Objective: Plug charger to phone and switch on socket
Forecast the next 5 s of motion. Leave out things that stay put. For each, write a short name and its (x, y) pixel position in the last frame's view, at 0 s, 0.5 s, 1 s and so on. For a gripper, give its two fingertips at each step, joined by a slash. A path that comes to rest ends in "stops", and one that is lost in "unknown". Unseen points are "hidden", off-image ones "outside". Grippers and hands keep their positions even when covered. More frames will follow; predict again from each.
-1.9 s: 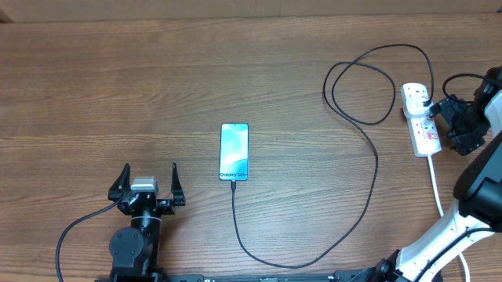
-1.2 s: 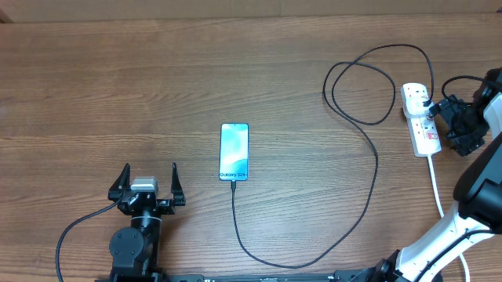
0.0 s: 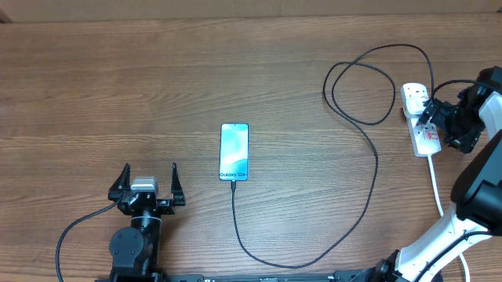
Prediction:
robot's right gripper: (420, 123)/(450, 143) (420, 122)/(451, 142) (420, 122)/(451, 142) (420, 122)/(451, 142) (420, 122)/(451, 142) (422, 122)/(454, 142) (449, 98)/(485, 119) (477, 77)/outside (434, 65)/(480, 82) (408, 66)/(453, 78) (394, 86)/(435, 98)

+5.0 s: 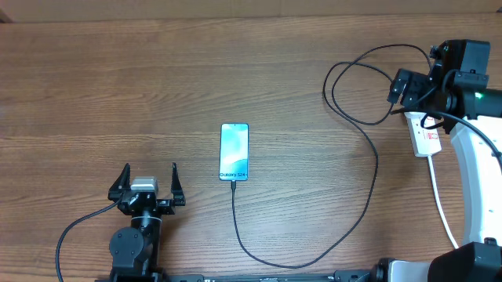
robot's right gripper: (394, 86)/(435, 98) (381, 119)/(420, 130) (368, 162)/(405, 172) (364, 180)/(401, 190) (372, 165)/(410, 176) (372, 162)/(410, 172) (345, 157)/(383, 158) (335, 155)/(371, 155) (338, 155)/(375, 154) (336, 162)/(371, 159) (336, 160)/(372, 156)

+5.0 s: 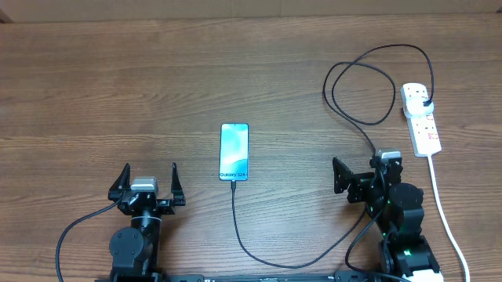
robot's right gripper: (336, 160)/(372, 156) (338, 160)/(374, 155) (342, 152)/(380, 147) (344, 152)/(383, 147) (346, 153)/(385, 147) (345, 154)/(384, 149) (345, 155)/(384, 149) (345, 163)/(383, 157) stops

